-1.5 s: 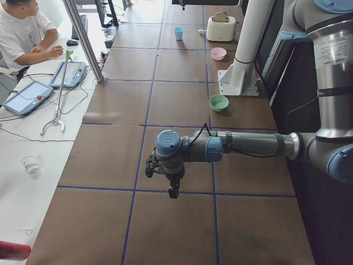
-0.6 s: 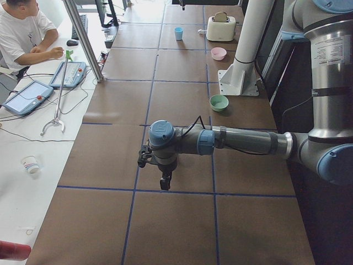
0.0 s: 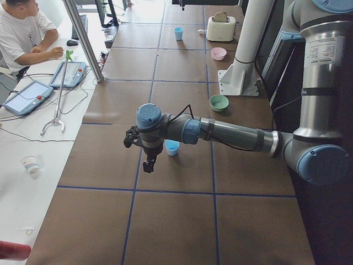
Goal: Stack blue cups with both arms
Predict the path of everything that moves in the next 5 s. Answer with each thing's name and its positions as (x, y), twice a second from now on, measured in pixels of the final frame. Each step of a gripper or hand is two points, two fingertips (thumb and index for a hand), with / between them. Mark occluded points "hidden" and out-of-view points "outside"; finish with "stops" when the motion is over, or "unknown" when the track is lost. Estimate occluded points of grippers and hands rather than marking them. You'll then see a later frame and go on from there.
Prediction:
light blue cup: (172, 147) (172, 147) (172, 147) (172, 147) (172, 147) (172, 147) (170, 123) (169, 99) (168, 78) (169, 73) hidden
human hand on the left: (35, 46)/(31, 52) outside outside outside outside (5, 28)/(0, 33) (4, 29)/(2, 35) (4, 31)/(3, 38) (9, 33)/(9, 40) (34, 37)/(31, 42) (35, 27)/(34, 29)
human hand on the right: (60, 49)/(63, 51) (60, 48)/(63, 50) (60, 47)/(63, 49) (60, 46)/(63, 49) (60, 47)/(63, 49) (60, 47)/(63, 49) (60, 47)/(63, 49) (60, 47)/(63, 49) (60, 47)/(63, 49) (59, 45)/(62, 47) (52, 34)/(55, 34)
robot's left gripper: (152, 170)/(159, 153) (158, 159)/(165, 143) (167, 155)/(169, 140) (170, 157)/(172, 142) (174, 160)/(176, 146) (173, 157)/(174, 151) (170, 138)/(170, 137) (163, 103)/(163, 103) (166, 80)/(166, 79) (169, 76)/(169, 75) (169, 78)/(170, 71)

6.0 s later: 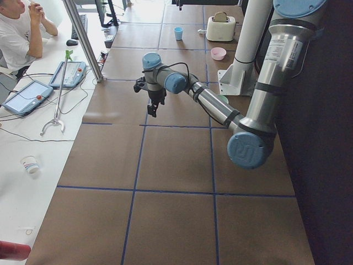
light blue cup: (179, 34) (179, 34) (179, 34) (179, 34) (179, 34) (178, 34) (176, 34) (172, 43) (170, 54) (170, 66) (170, 70)
human hand on the left: (37, 7)/(40, 4) (39, 8)/(41, 4) (41, 9)/(42, 4) (40, 9)/(42, 4) (38, 9)/(41, 4) (30, 9)/(34, 2) (21, 8)/(26, 1) (23, 9)/(31, 1) (25, 10)/(34, 2) stops
human hand on the right: (39, 10)/(40, 7) (39, 11)/(42, 9) (40, 12)/(45, 10) (40, 13)/(45, 10) (39, 12)/(43, 8) (36, 11)/(37, 5) (32, 9)/(30, 2) (34, 8)/(33, 2) stops
robot's left gripper: (155, 118)/(163, 106) (164, 166)/(171, 149) (176, 180)/(181, 161) stops
robot's right gripper: (180, 11)/(177, 6) (178, 11)/(176, 7) (175, 17)/(174, 13) (175, 25)/(175, 21) (179, 31)/(179, 26) (180, 32)/(180, 29) (175, 31)/(175, 31) (170, 40)/(170, 40) (172, 60)/(173, 60) (173, 65)/(173, 65) (173, 66)/(174, 65)

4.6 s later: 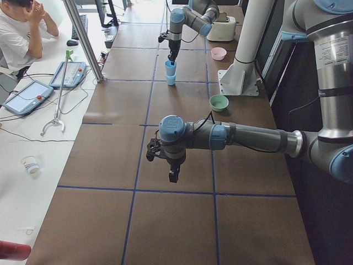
light blue cup: (170, 68) (170, 70) (170, 73) stops
human hand on the left: (26, 11)/(34, 2) (26, 11)/(34, 2) (26, 11)/(34, 2) (26, 12)/(34, 2) (31, 10)/(39, 4) (34, 9)/(42, 6) (33, 10)/(40, 6) (29, 9)/(36, 5) stops
human hand on the right: (36, 8)/(35, 2) (36, 8)/(35, 2) (36, 9)/(36, 2) (36, 9)/(36, 2) (38, 10)/(39, 5) (39, 11)/(40, 7) (37, 12)/(39, 9) (33, 10)/(32, 7) stops
robot's left gripper: (176, 179)/(180, 160) (176, 178)/(180, 159) (176, 179)/(180, 160) (177, 184)/(180, 164) (176, 185)/(179, 165) (175, 185)/(179, 165) (176, 187)/(179, 168) stops
robot's right gripper: (173, 65)/(173, 65) (173, 66)/(174, 65) (171, 63)/(174, 57) (164, 40)/(164, 34) (168, 13)/(166, 9) (181, 4)/outside (186, 4)/outside stops

